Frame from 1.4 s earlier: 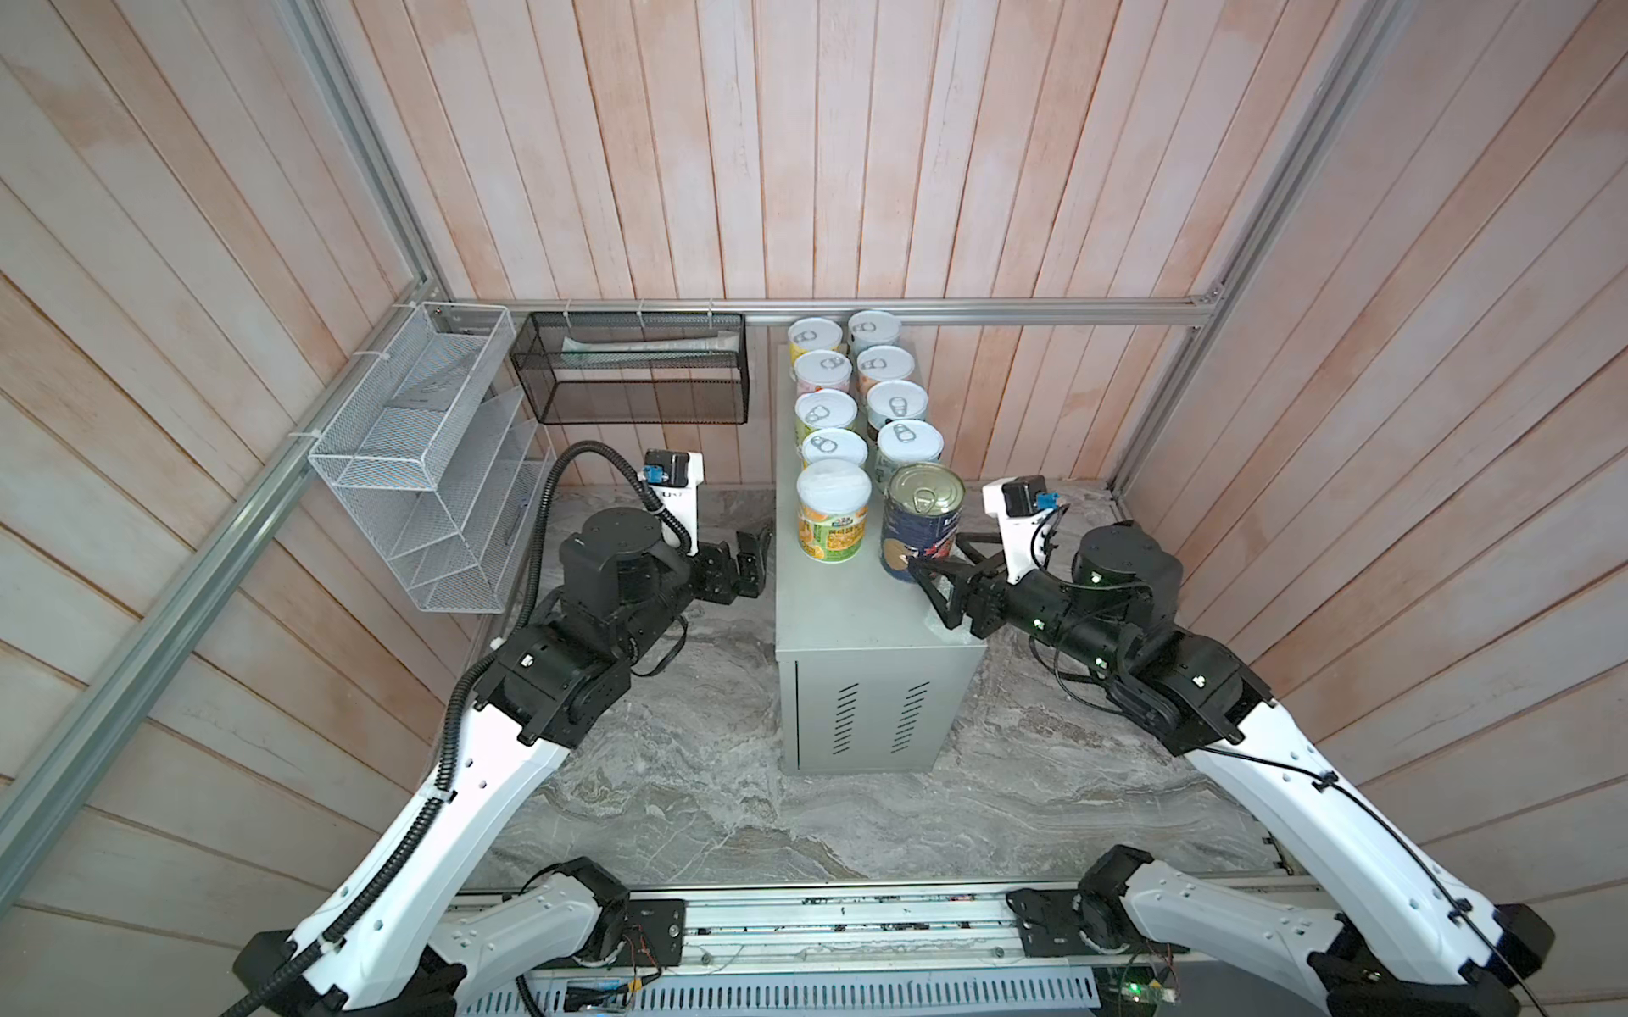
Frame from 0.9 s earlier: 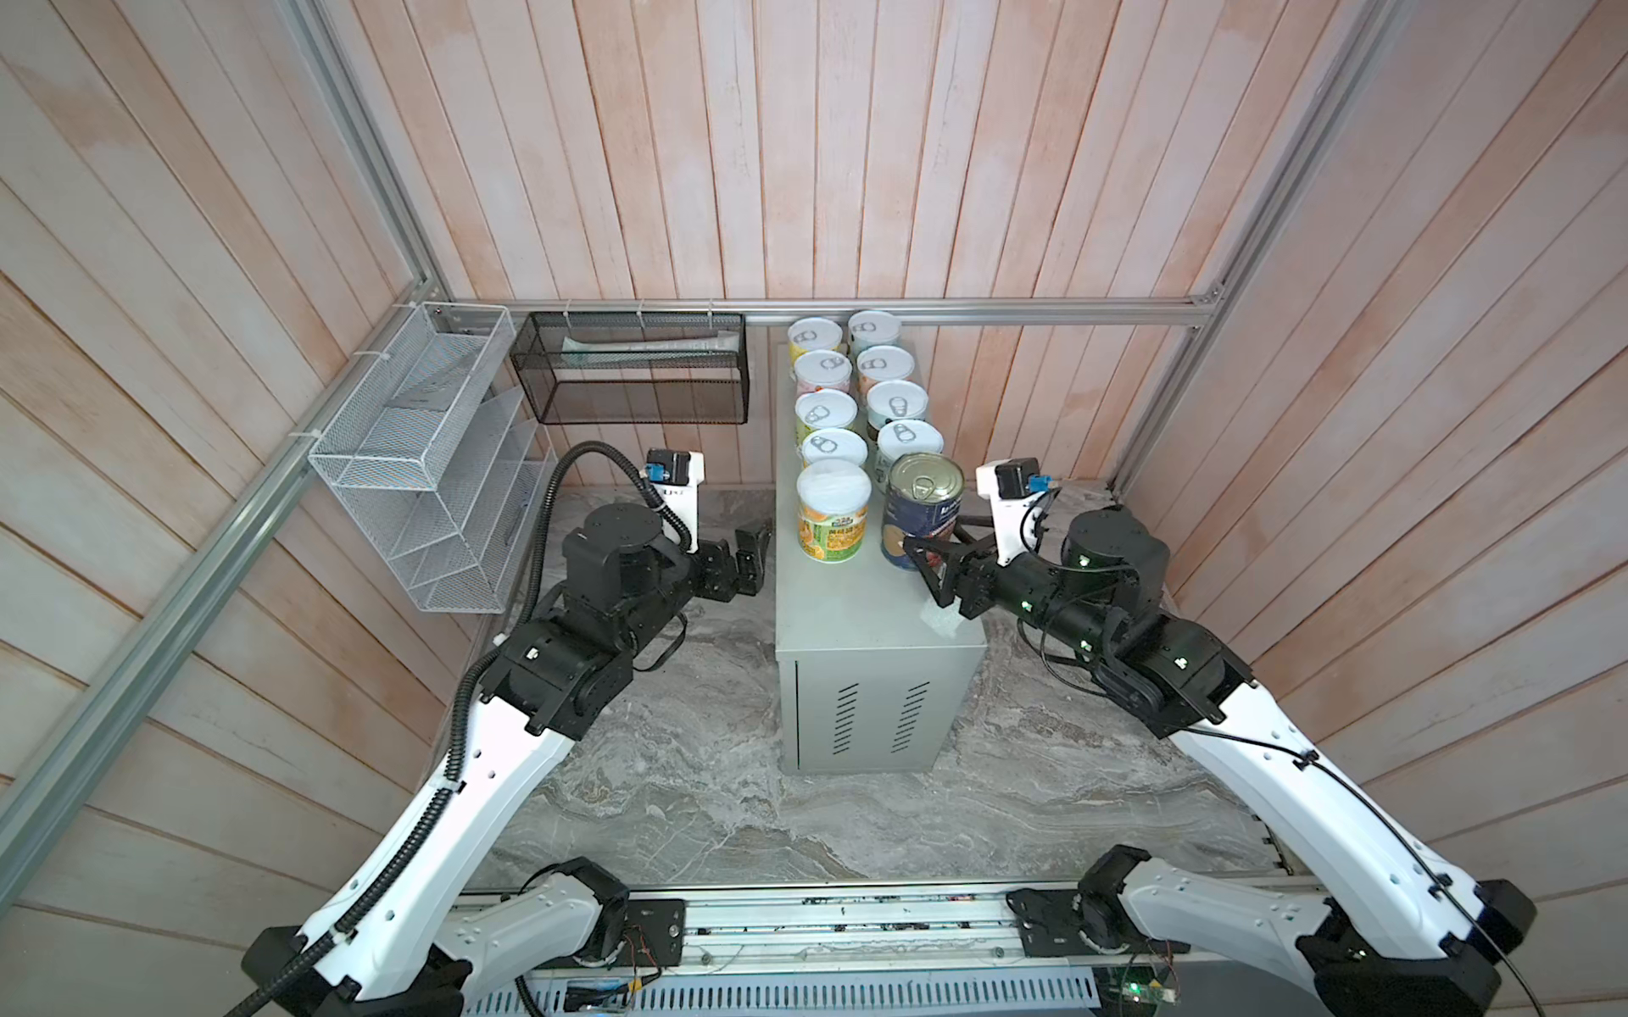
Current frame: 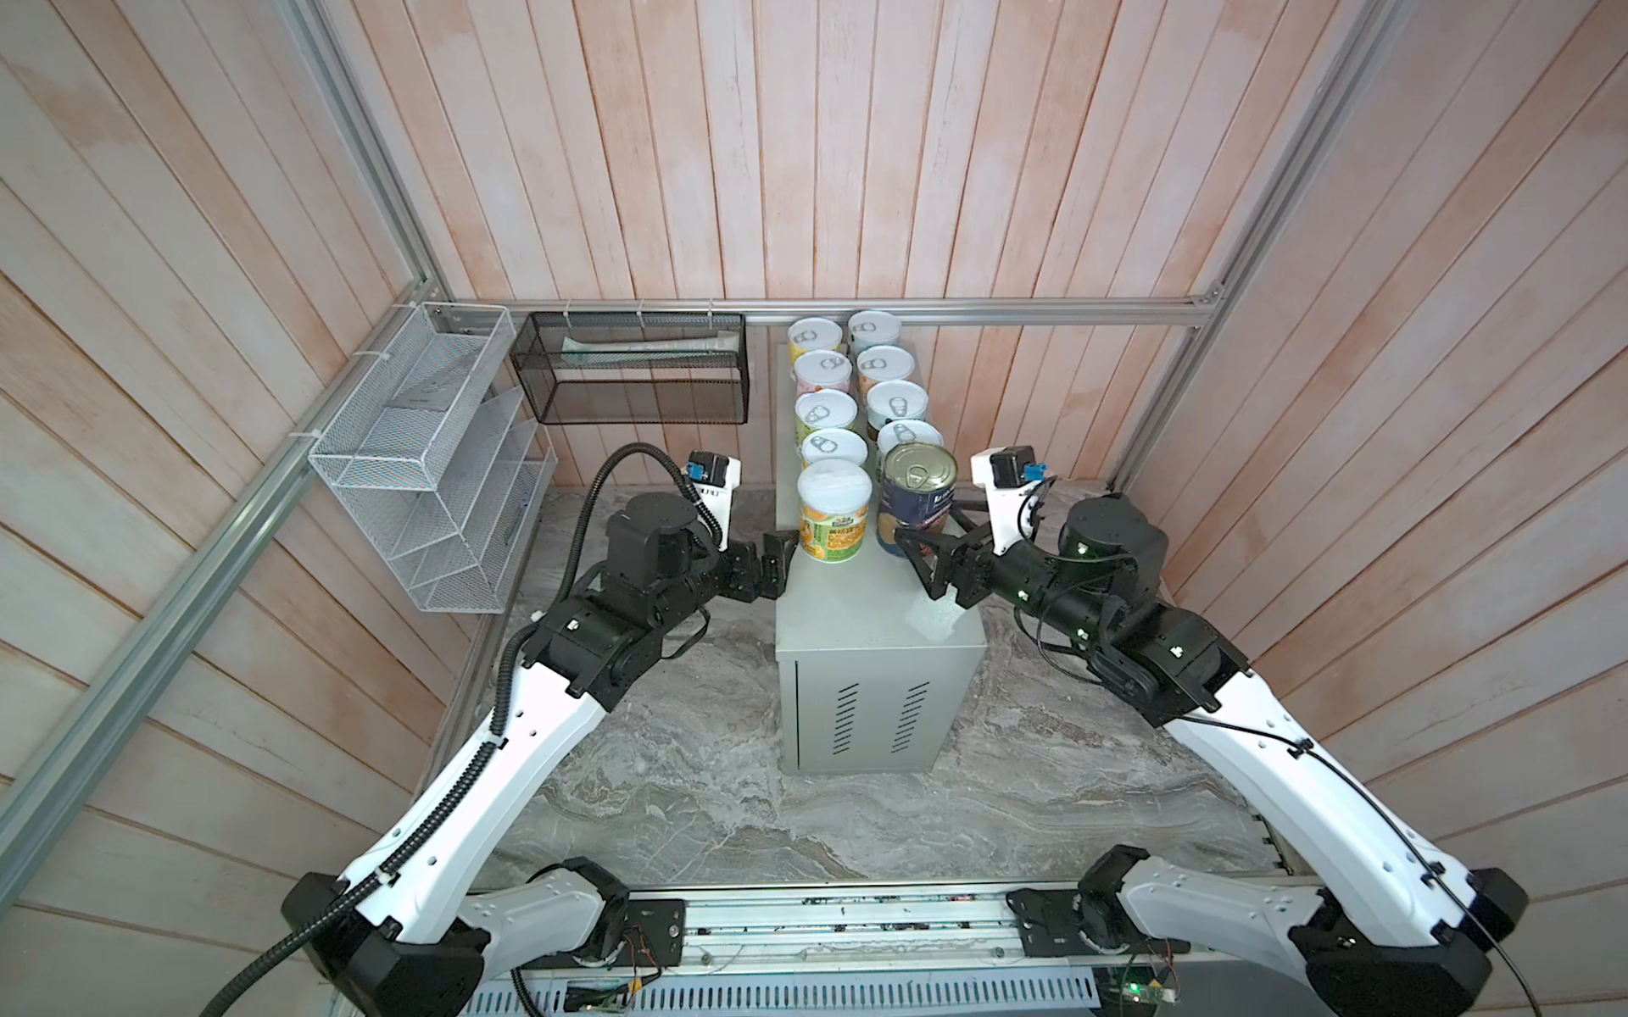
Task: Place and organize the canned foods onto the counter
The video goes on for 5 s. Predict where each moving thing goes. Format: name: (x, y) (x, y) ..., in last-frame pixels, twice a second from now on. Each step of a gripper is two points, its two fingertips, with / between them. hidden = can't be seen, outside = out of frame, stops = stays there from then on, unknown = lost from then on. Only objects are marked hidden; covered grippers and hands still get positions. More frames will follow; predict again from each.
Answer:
robot's left gripper: (729, 523)/(796, 537) (682, 497)/(754, 503) (691, 467)/(761, 469) (702, 456)/(769, 456) (713, 459)/(779, 459) (719, 465)/(784, 466) (727, 474)/(794, 471) (724, 490)/(793, 484) (700, 495)/(769, 487) (649, 577)/(717, 574) (604, 613)/(669, 606)
robot's right gripper: (897, 533)/(945, 508) (993, 489)/(1055, 472) (1056, 454)/(1110, 464) (1010, 442)/(1056, 449) (946, 443)/(993, 443) (926, 439)/(974, 438) (943, 435)/(994, 439) (945, 463)/(998, 465) (963, 470)/(1017, 475) (1024, 528)/(1084, 543) (1025, 585)/(1090, 597)

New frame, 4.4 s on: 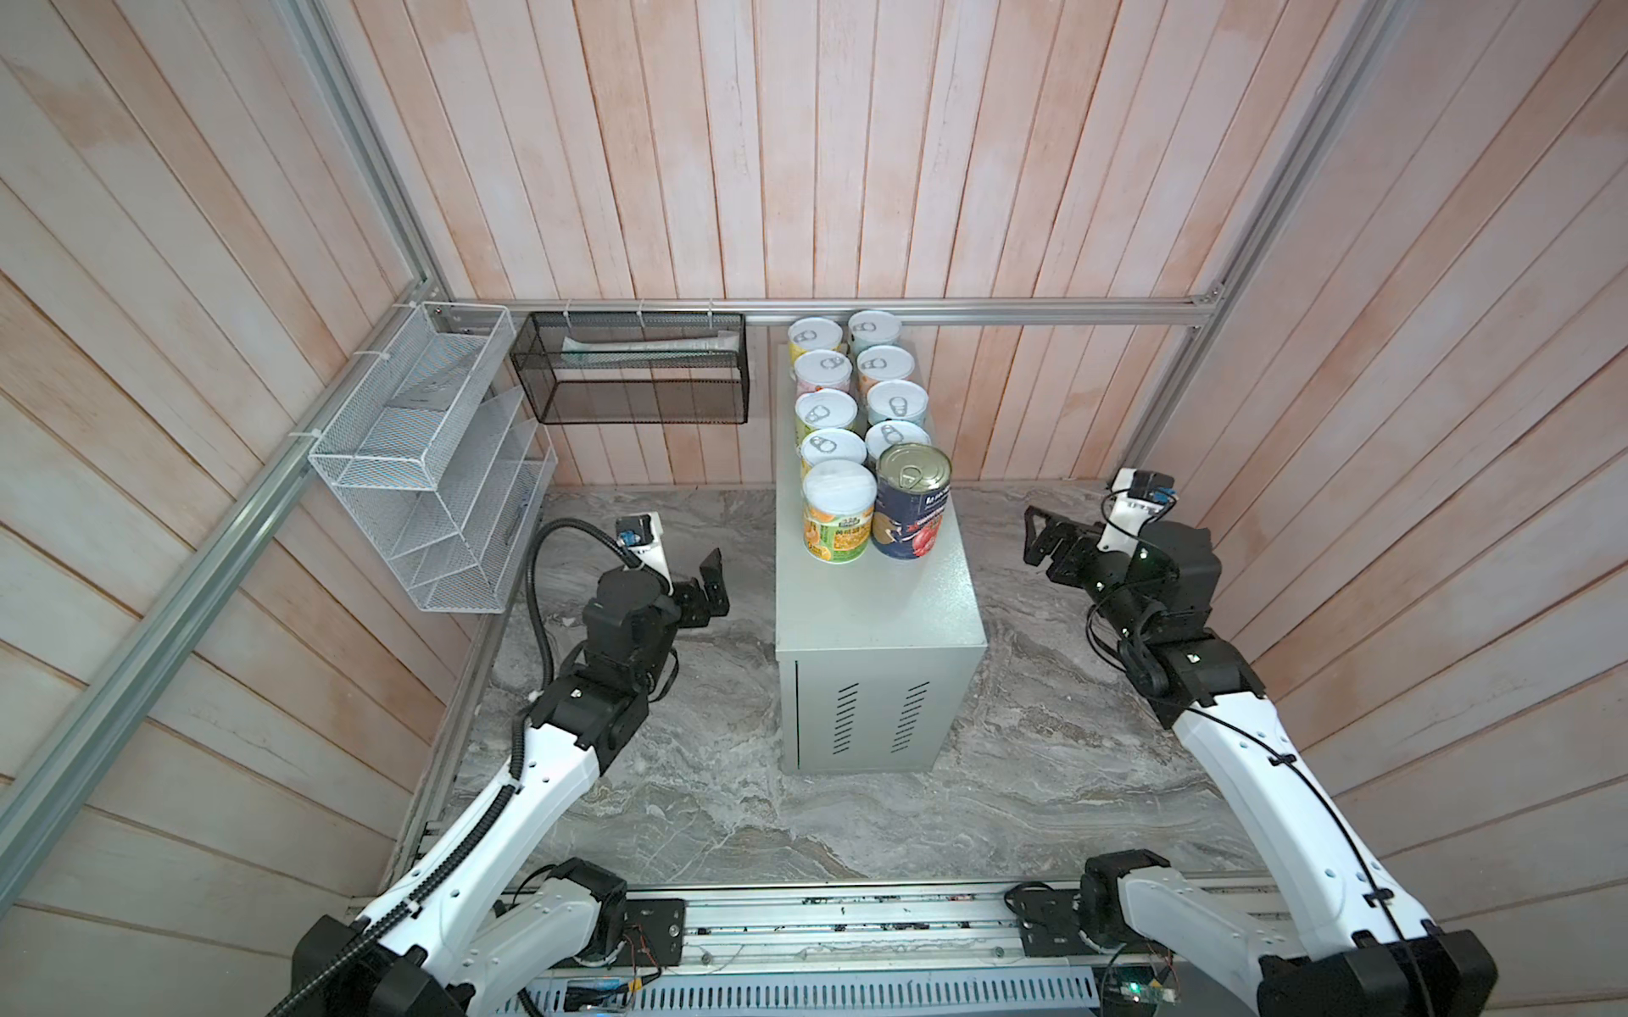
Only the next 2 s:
robot's left gripper: (648, 560)/(717, 556) (607, 618)/(672, 611) (589, 627)/(654, 621) stops
robot's right gripper: (1029, 512)/(1089, 527) (1024, 584)/(1089, 596) (1061, 618)/(1125, 635) (1044, 616)/(1107, 627) (1044, 616)/(1107, 627)

